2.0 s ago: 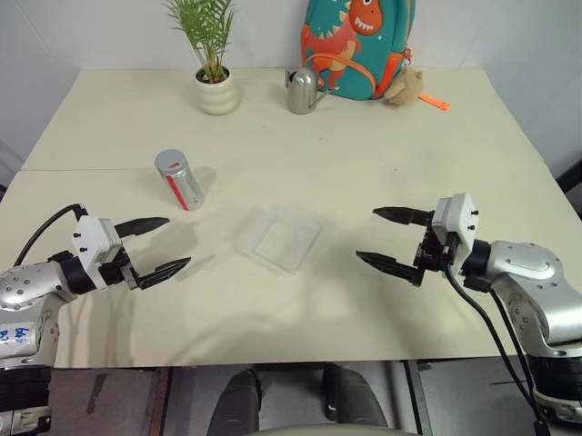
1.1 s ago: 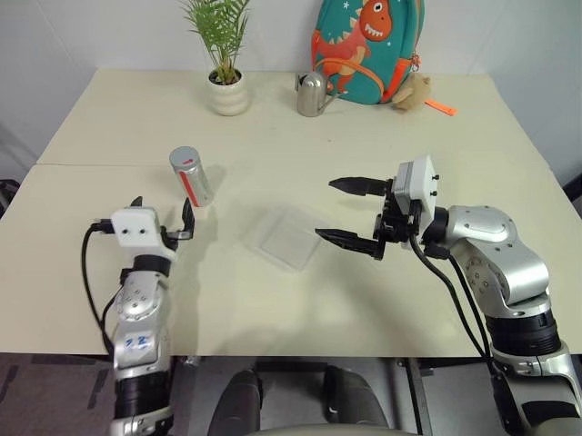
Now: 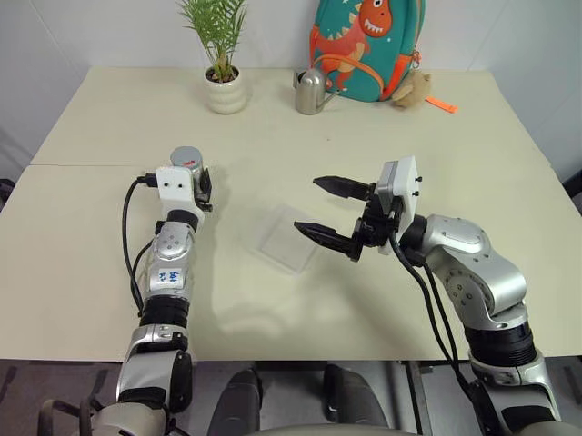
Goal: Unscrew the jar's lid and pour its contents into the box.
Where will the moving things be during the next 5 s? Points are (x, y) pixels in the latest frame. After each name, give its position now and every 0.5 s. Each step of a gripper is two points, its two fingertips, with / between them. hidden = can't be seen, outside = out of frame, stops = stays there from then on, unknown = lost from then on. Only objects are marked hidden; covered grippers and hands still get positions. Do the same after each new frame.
silver jar with red stripe: (193, 179) (200, 171) (236, 186) (250, 193) (255, 200) (259, 212) (250, 206) (246, 204) stops
grey lid with red arrow: (186, 158) (187, 144) (227, 159) (244, 168) (249, 173) (255, 184) (246, 177) (241, 175) stops
left gripper: (175, 170)/(206, 167) (197, 158)/(223, 169) (235, 174)/(256, 195) (250, 180)/(272, 201) (258, 185)/(278, 207) (267, 196)/(282, 224) (258, 190)/(274, 216) (252, 187)/(269, 213) stops
right gripper: (313, 181)/(294, 223) (289, 126)/(263, 170) (252, 144)/(225, 184) (244, 144)/(219, 181) (238, 153)/(226, 186) (237, 166)/(237, 208) (233, 158)/(230, 206) (226, 150)/(220, 201) (224, 138)/(216, 187) (291, 123)/(285, 169) (237, 145)/(231, 194)

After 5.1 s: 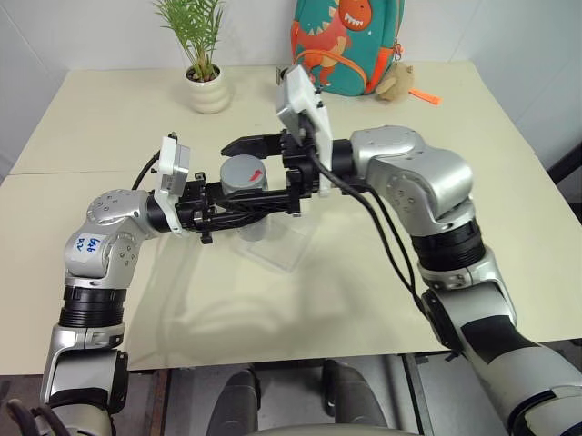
grey lid with red arrow: (243, 172) (242, 175) (242, 179) (244, 177) (248, 174) (247, 173) (248, 174) (249, 175) (250, 175) (248, 175) (267, 174)
right gripper: (220, 152)/(214, 201) (269, 139)/(260, 183) (304, 128)/(292, 171) (247, 136)/(240, 184) (244, 141)/(237, 185) (280, 123)/(272, 168) (265, 123)/(257, 169) (229, 148)/(222, 193) (249, 149)/(241, 193) (255, 150)/(250, 195) (262, 152)/(257, 192)

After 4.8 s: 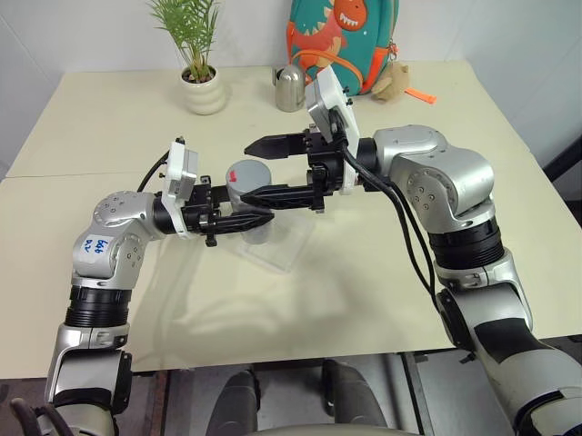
silver jar with red stripe: (252, 205) (246, 204) (239, 203) (234, 194) (232, 183) (232, 153) (251, 148) (263, 161) (275, 174) (219, 140) (128, 174)
grey lid with red arrow: (248, 176) (294, 171) (340, 165) (374, 209) (387, 228) (387, 228) (387, 228) (389, 228) (391, 229) (387, 227) (384, 227)
left gripper: (257, 189)/(275, 215) (251, 188)/(268, 214) (246, 187)/(262, 213) (241, 179)/(258, 203) (239, 169)/(256, 193) (239, 146)/(254, 163) (260, 164)/(271, 134) (274, 175)/(284, 155) (287, 186)/(296, 176) (219, 126)/(241, 144) (116, 165)/(147, 166)
right gripper: (244, 152)/(240, 197) (291, 151)/(282, 185) (337, 151)/(324, 173) (380, 192)/(358, 209) (400, 200)/(373, 221) (389, 189)/(366, 221) (370, 196)/(352, 233) (355, 197)/(340, 236) (341, 198)/(327, 239) (340, 200)/(327, 243) (336, 207)/(324, 253)

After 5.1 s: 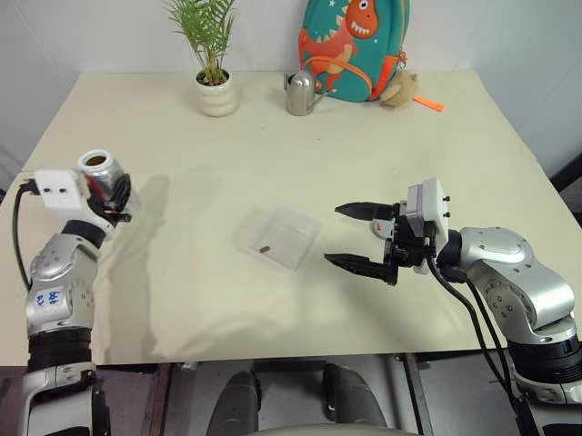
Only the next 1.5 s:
silver jar with red stripe: (108, 184) (104, 213) (99, 215) (93, 217)
left gripper: (95, 178)/(126, 173) (89, 208)/(137, 205) (61, 225)/(107, 242) (120, 221)/(150, 258)
right gripper: (335, 209)/(324, 255) (326, 208)/(316, 256) (339, 213)/(332, 259) (370, 209)/(363, 255)

